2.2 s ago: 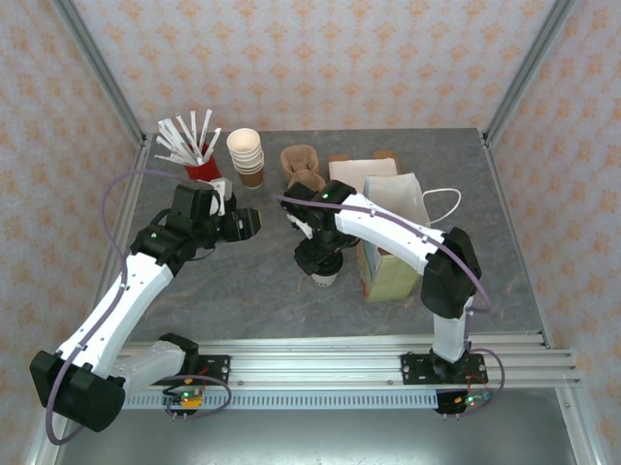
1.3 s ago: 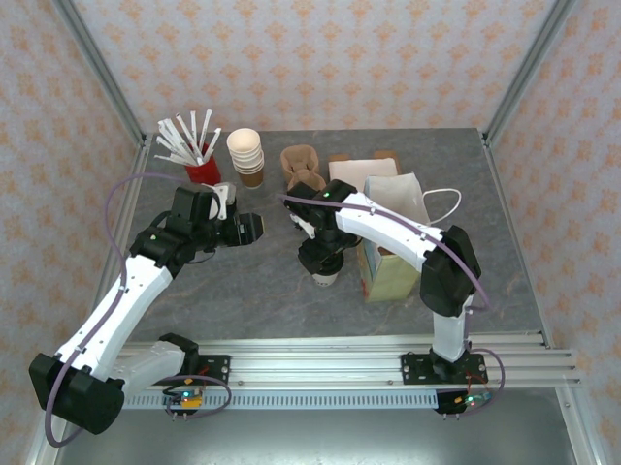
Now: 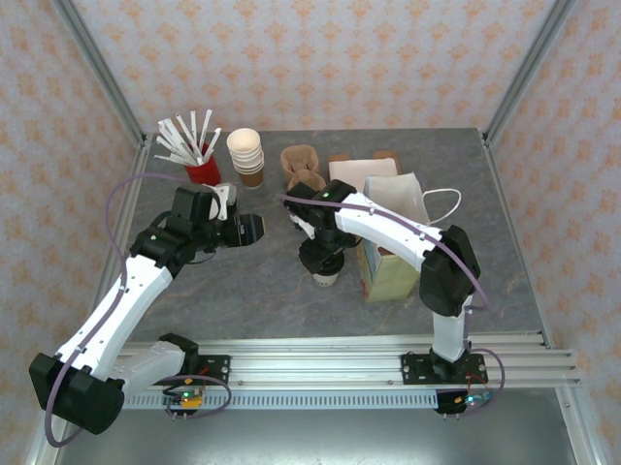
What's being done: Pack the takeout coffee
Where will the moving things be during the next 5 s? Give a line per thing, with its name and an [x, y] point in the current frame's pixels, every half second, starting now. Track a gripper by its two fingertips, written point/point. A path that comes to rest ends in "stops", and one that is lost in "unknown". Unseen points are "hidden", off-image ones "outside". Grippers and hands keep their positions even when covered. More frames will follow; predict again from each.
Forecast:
white coffee cup with black lid: [326, 267] [326, 267] [326, 267] [305, 253] [311, 215] [362, 174] [393, 174] [416, 175] [398, 187] [371, 203] [351, 217]
green paper bag with white handles: [392, 239] [392, 239] [392, 239] [392, 239] [392, 239] [392, 239] [392, 239] [391, 239] [378, 242] [356, 248] [344, 252]
robot's left gripper: [238, 228]/[261, 225] [238, 229]/[261, 226] [238, 228]/[261, 226] [231, 226]/[255, 223] [223, 206]/[247, 203] [291, 176]/[314, 182] [359, 165]/[378, 178] [370, 177]/[379, 185] [357, 184]/[360, 187] [326, 198]/[327, 198] [307, 201]/[313, 204]
robot's right gripper: [317, 267]/[338, 250] [317, 267]/[338, 250] [319, 265]/[337, 251] [299, 255]/[317, 240] [299, 219]/[319, 203] [380, 178]/[408, 171] [419, 176]/[449, 173] [418, 180]/[448, 177] [400, 190]/[428, 186] [373, 208]/[398, 201] [353, 218]/[377, 209]

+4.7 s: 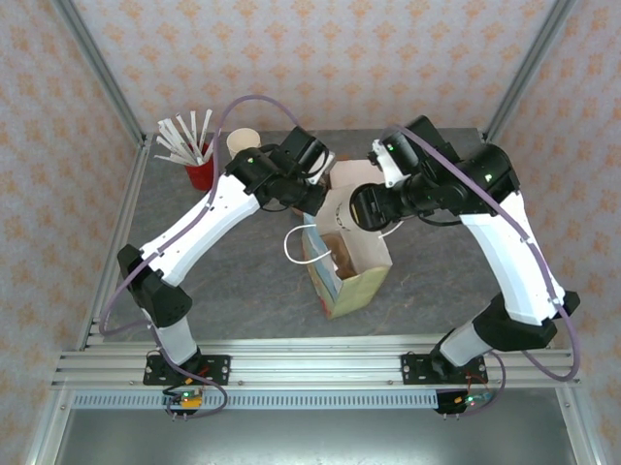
white coffee cup with black lid: [358, 210] [347, 221] [339, 230] [337, 236] [341, 244] [346, 251] [346, 255] [346, 257] hidden hidden hidden
robot's left gripper: [316, 199]/[318, 200] [303, 199]/[315, 203] [293, 187]/[307, 190] [293, 184]/[310, 188] [276, 169]/[299, 173] [267, 169]/[290, 173] stops
robot's right gripper: [363, 212]/[388, 204] [345, 223]/[369, 213] [339, 229]/[362, 219] [334, 233]/[357, 222] [335, 240]/[357, 229] [338, 251]/[360, 240] [338, 256]/[360, 246] [335, 259]/[357, 249] stops

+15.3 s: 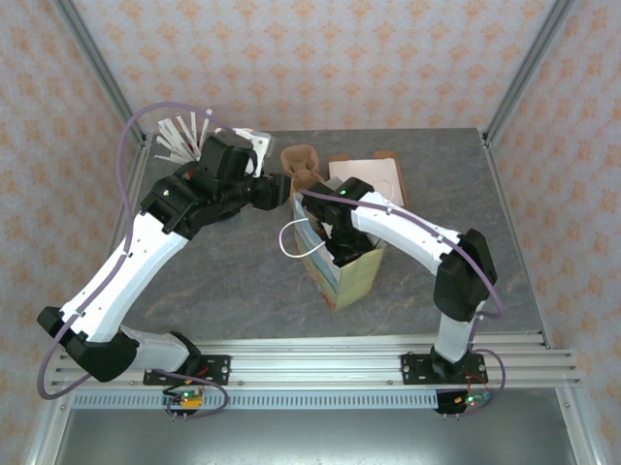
robot's left gripper: [262, 177]/[286, 182] [262, 177]/[285, 182] [262, 177]/[285, 182] [262, 177]/[285, 182] [262, 176]/[285, 182] [258, 176]/[282, 181] [248, 177]/[272, 181] [199, 165]/[223, 159] [200, 145]/[217, 142] [207, 150]/[216, 149] [210, 147]/[210, 147]
robot's right gripper: [335, 268]/[355, 259] [332, 266]/[359, 254] [329, 261]/[358, 248] [329, 251]/[358, 238] [329, 247]/[359, 234] [327, 227]/[358, 215] [345, 184]/[381, 173] [385, 127]/[424, 131] [364, 129]/[401, 131] stops

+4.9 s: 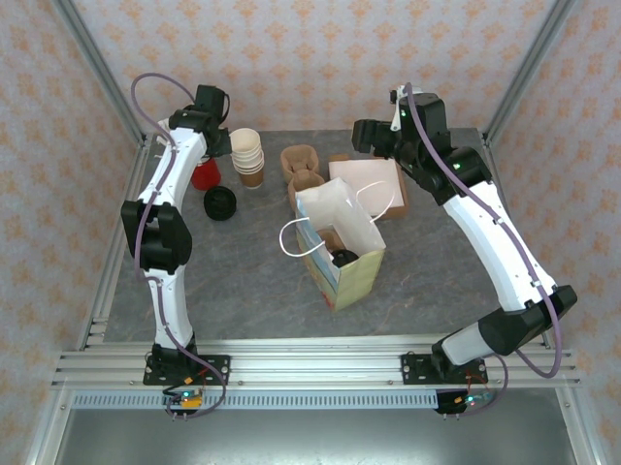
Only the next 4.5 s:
white paper-wrapped straw: [209, 155] [196, 141] [279, 145] [308, 198] [318, 220] hidden hidden hidden hidden hidden
robot's left gripper: [210, 150]/[212, 149] [189, 115]/[189, 115] [240, 127]/[241, 127] [277, 194]/[277, 194] [313, 195]/[318, 196] [308, 166]/[324, 171] [291, 147]/[310, 150] [284, 157]/[304, 159] stops
robot's right gripper: [361, 129]/[398, 131] [365, 130]/[402, 132] [383, 140]/[422, 142] [400, 150]/[440, 153] [416, 150]/[452, 159] [398, 166]/[424, 175] [376, 178]/[394, 183] [374, 185]/[390, 188] [376, 185]/[386, 187] [375, 185]/[381, 186]

